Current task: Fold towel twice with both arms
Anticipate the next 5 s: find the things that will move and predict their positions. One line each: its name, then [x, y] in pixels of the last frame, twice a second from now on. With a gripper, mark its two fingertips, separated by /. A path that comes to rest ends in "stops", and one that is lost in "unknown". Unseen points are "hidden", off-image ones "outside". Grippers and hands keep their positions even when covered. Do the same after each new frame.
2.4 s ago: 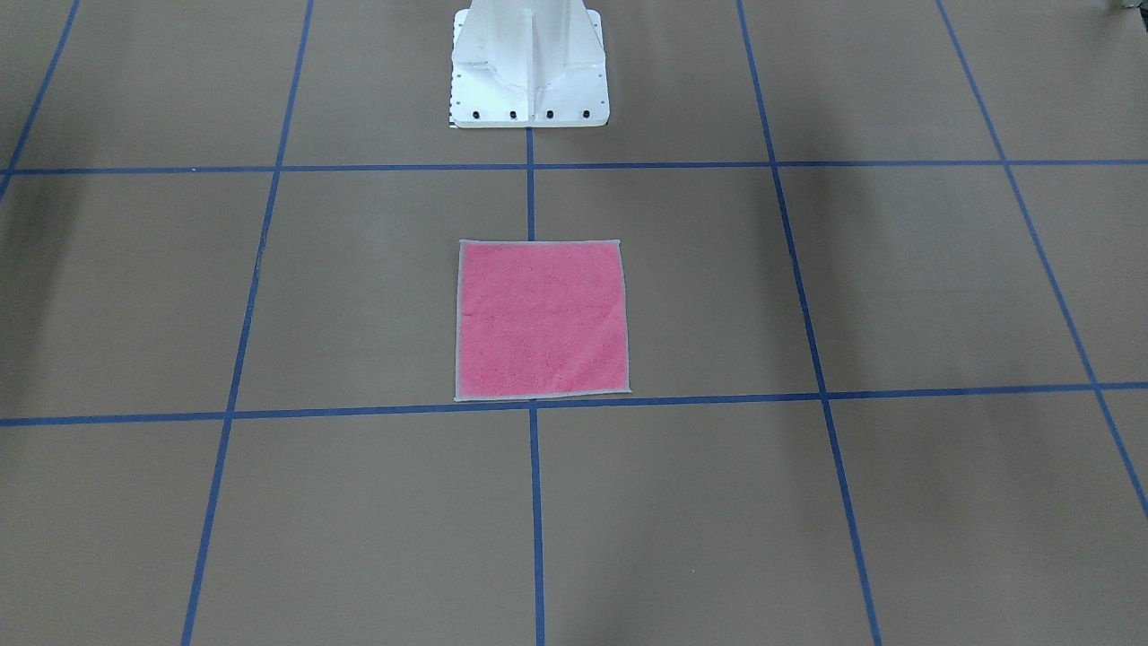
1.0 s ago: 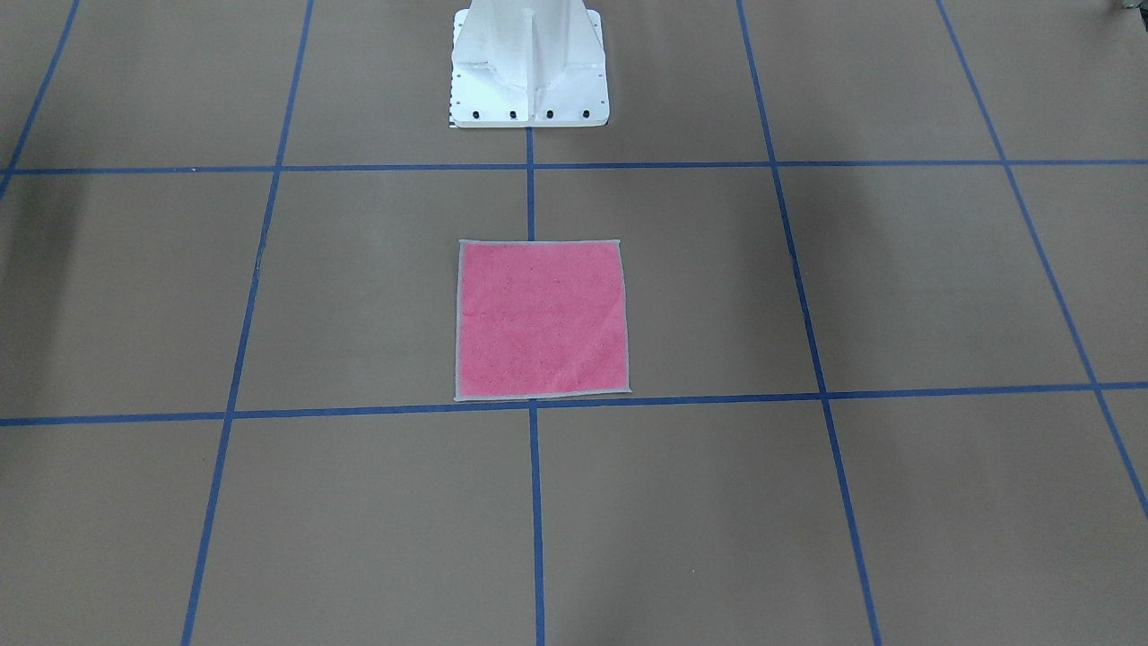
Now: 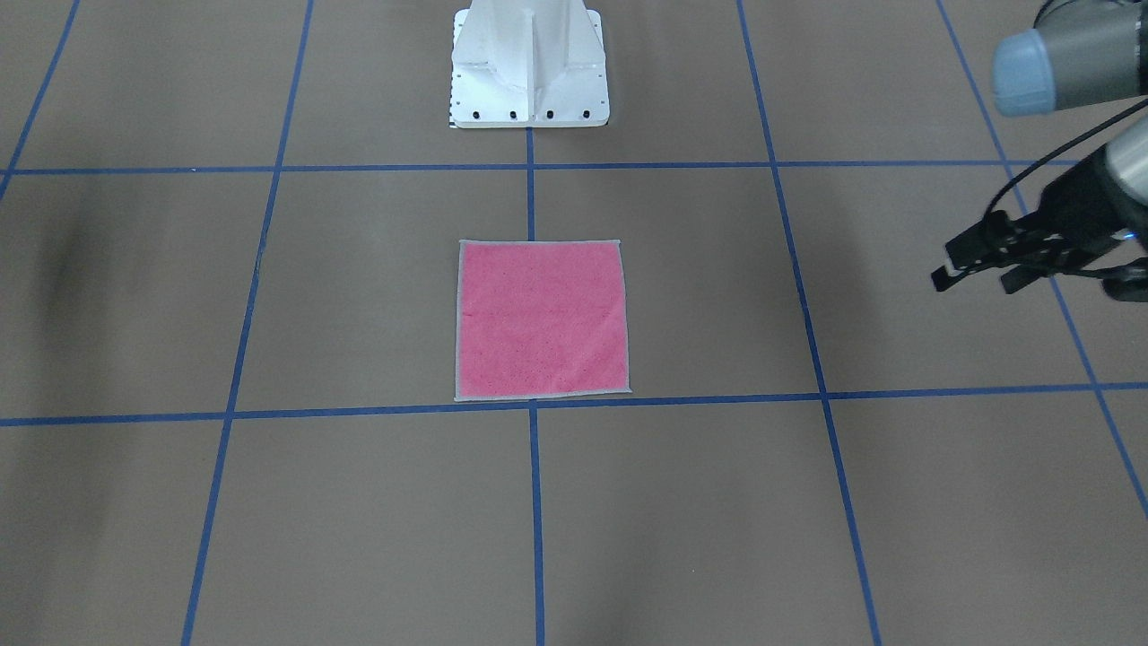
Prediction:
robot's left gripper: [1001, 287]/[937, 283] [840, 283]/[777, 292] [776, 281]/[717, 291] [769, 281]/[711, 292] [769, 280]/[710, 291] [768, 278]/[709, 289] [768, 278]/[709, 288] [768, 278]/[709, 288] [749, 273]/[691, 284] [721, 268]/[665, 279] [686, 256]/[631, 267]
robot's right gripper: outside [194, 355]/[122, 365] [385, 306]/[324, 308] [477, 267]/[423, 259] [498, 258]/[447, 250] [501, 255]/[455, 247] [497, 256]/[458, 249] [482, 250]/[481, 250] [486, 248]/[485, 248] [475, 264]/[474, 264] [472, 269]/[472, 269]

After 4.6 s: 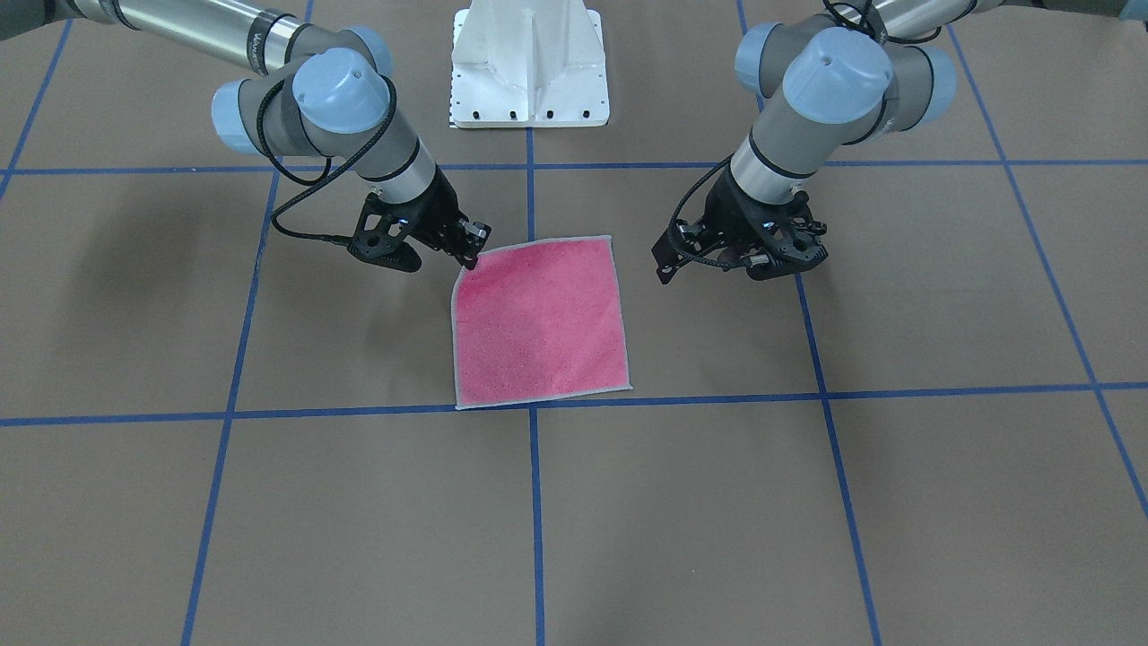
pink and grey towel: [540, 321] [540, 321] [540, 321] [540, 321] [539, 322] [539, 323] [538, 324] [538, 325] [538, 326] [538, 338] [537, 354]
robot's left gripper: [719, 268]/[663, 279] [677, 252]/[622, 263] [635, 238]/[584, 248] [626, 250]/[577, 260] [613, 242]/[564, 251] [600, 243]/[555, 251] [594, 245]/[557, 252] [573, 247]/[570, 248] [575, 250]/[574, 250] [596, 280]/[596, 280] [595, 317]/[595, 317]
robot's right gripper: [474, 266]/[473, 266] [472, 269]/[472, 269] [472, 270]/[471, 270] [471, 270]/[471, 270] [472, 271]/[471, 270] [471, 271]/[471, 271] [469, 273]/[469, 273] [467, 274]/[467, 274] [470, 270]/[469, 270] [464, 284]/[463, 284] [451, 326]/[450, 326]

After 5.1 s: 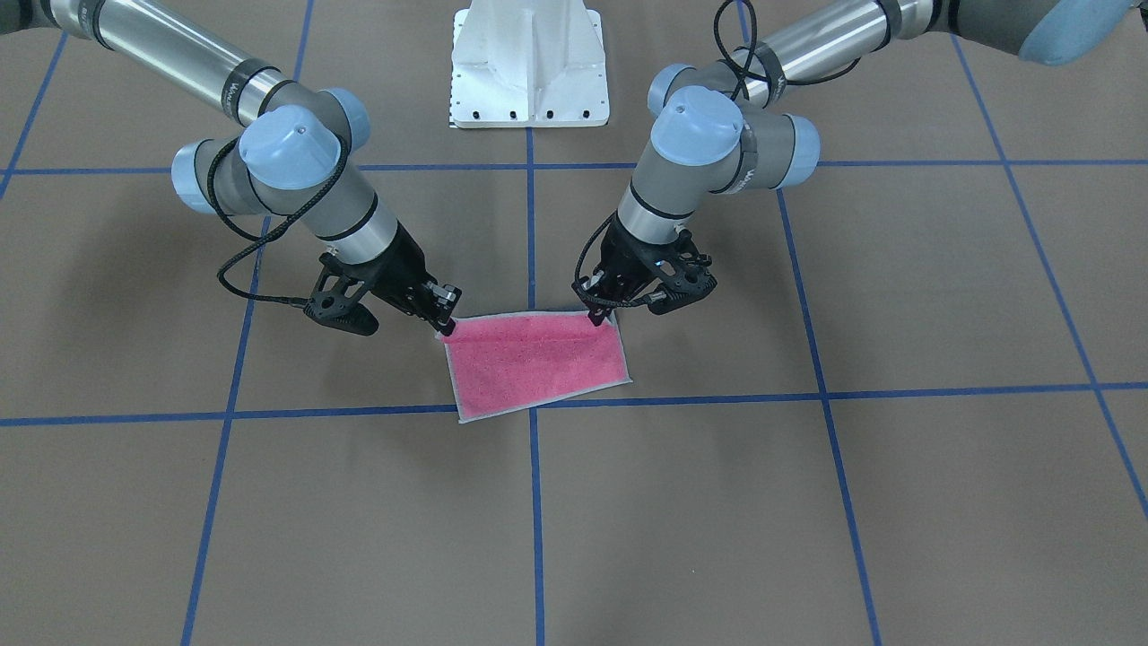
robot's left gripper: [595, 322]/[595, 322] [605, 331]/[604, 331] [608, 333]/[607, 334] [609, 334]/[609, 334] [609, 333]/[609, 333] [610, 333]/[608, 334] [629, 326]/[597, 346] [653, 331]/[610, 359] [722, 350]/[676, 382] [734, 354]/[688, 385] [736, 354]/[689, 386]
robot's right gripper: [451, 331]/[450, 331] [465, 344]/[464, 344] [452, 359]/[452, 359] [451, 364]/[451, 364] [460, 370]/[460, 370] [460, 371]/[459, 371] [470, 377]/[443, 370] [481, 378]/[428, 363] [471, 369]/[418, 347] [487, 348]/[434, 327] [491, 344]/[438, 326]

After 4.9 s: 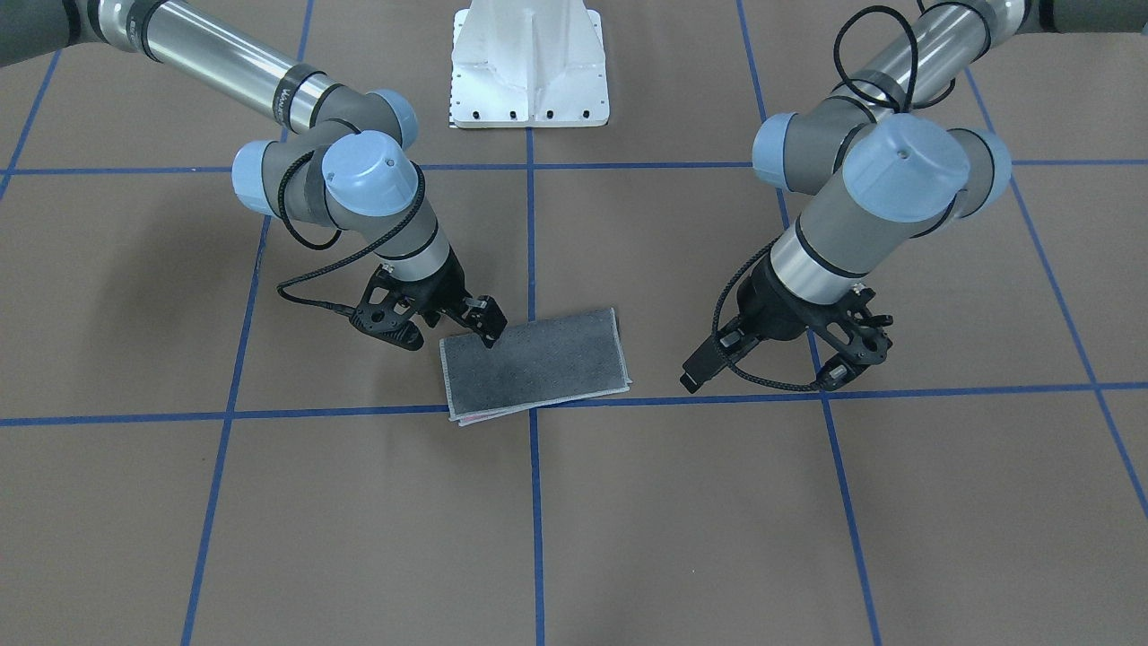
pink and grey towel: [536, 364] [536, 364] [537, 364] [538, 364] [539, 356] [542, 326] [545, 296] [566, 282] [582, 272] stops
robot's left gripper: [736, 354]/[689, 386] [736, 354]/[689, 386] [736, 354]/[690, 386] [736, 354]/[689, 385] [735, 354]/[689, 386] [736, 355]/[690, 387] [741, 360]/[696, 393] [754, 362]/[709, 394] stops
robot's right gripper: [491, 344]/[439, 325] [485, 351]/[432, 332] [478, 361]/[425, 344] [477, 365]/[432, 350] [463, 355]/[459, 354] [471, 308]/[469, 307] [522, 230]/[521, 230] [589, 204]/[588, 204] [619, 213]/[618, 213] [628, 221]/[606, 220] [613, 221]/[562, 216]

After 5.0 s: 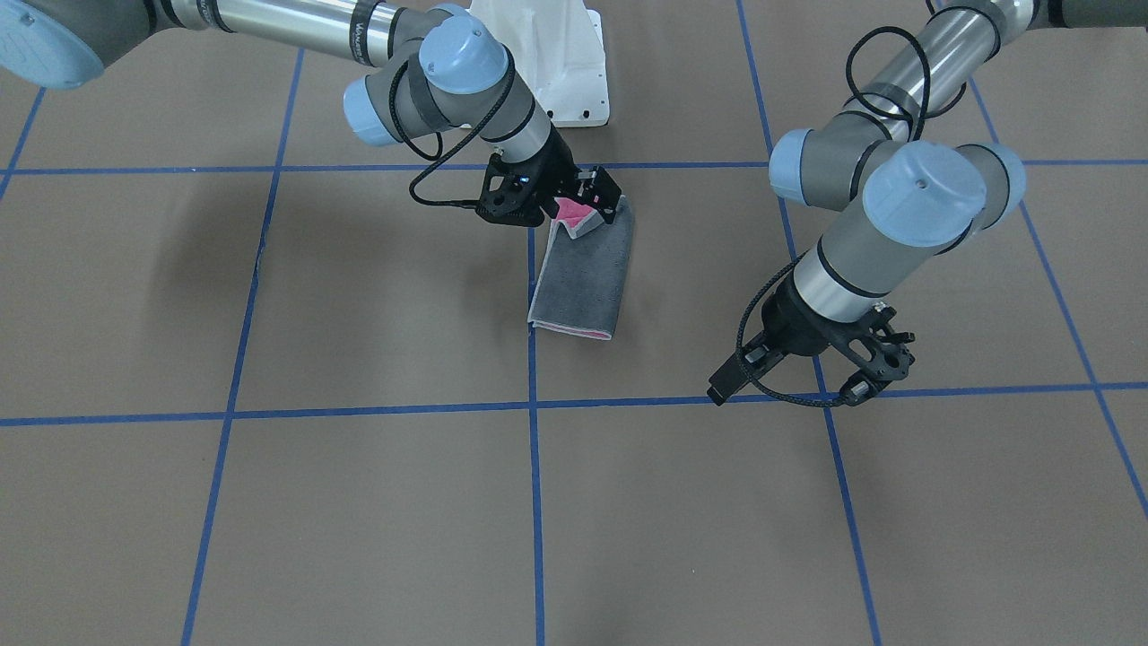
robot's right gripper: [613, 221]/[562, 216] [613, 226]/[560, 224] [610, 230]/[564, 221] [599, 232]/[579, 225] [592, 233]/[578, 228] [586, 232]/[579, 230] [583, 226]/[583, 226] [587, 201]/[586, 201] [575, 179]/[574, 179] [581, 180]/[560, 176] [579, 193]/[531, 182]

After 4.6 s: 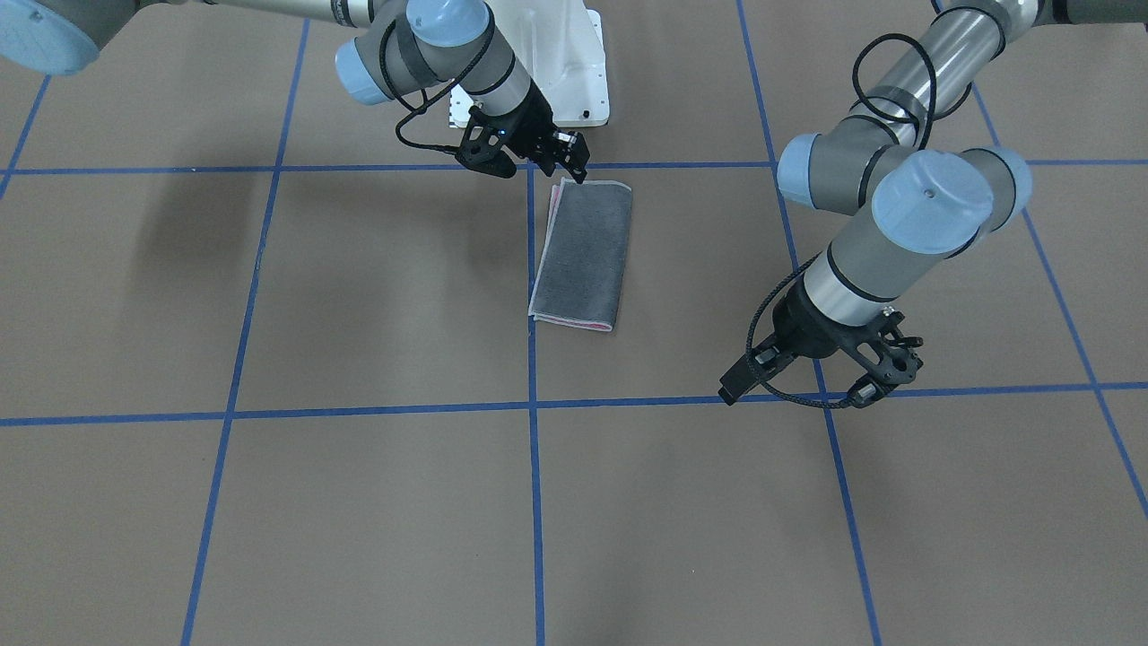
robot's left gripper: [773, 368]/[727, 398] [769, 362]/[722, 391] [746, 315]/[699, 339] [687, 234]/[642, 250] [644, 201]/[601, 215] [646, 190]/[604, 204] [639, 187]/[600, 200] [632, 189]/[599, 199] [628, 189]/[600, 198] stops
robot's right gripper: [583, 180]/[558, 175] [572, 198]/[523, 186] [512, 251]/[455, 239] [459, 287]/[399, 279] [444, 294]/[382, 288] stops

